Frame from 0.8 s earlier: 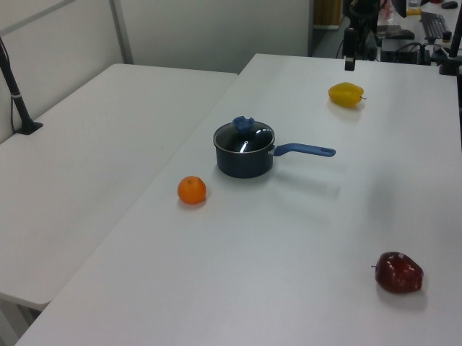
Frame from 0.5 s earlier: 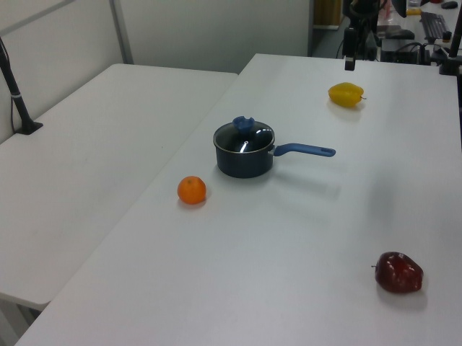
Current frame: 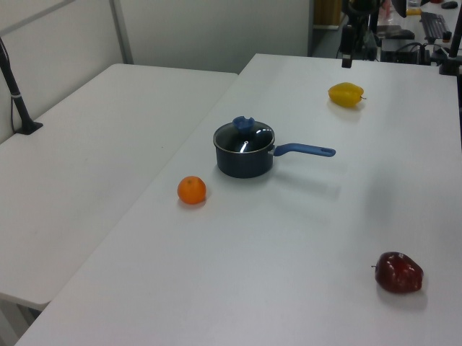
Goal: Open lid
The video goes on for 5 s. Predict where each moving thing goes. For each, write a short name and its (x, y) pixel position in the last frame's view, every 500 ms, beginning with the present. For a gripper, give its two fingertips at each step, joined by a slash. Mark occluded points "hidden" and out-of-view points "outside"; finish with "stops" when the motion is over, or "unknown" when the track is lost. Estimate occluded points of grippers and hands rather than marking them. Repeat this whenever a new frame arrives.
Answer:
glass lid with blue knob: (244, 135) (244, 135) (244, 135) (244, 135) (244, 135) (244, 135) (244, 128) (254, 118) (292, 110) (314, 133) (314, 138)
gripper: (355, 52)/(345, 67) (314, 54)/(304, 69) (271, 84)/(261, 99) (253, 106)/(243, 122) (249, 114)/(240, 128) (245, 118)/(239, 128) (245, 118)/(239, 128) (251, 99)/(244, 109) (294, 93)/(287, 101) (315, 117)/(307, 125) (315, 122)/(307, 132)

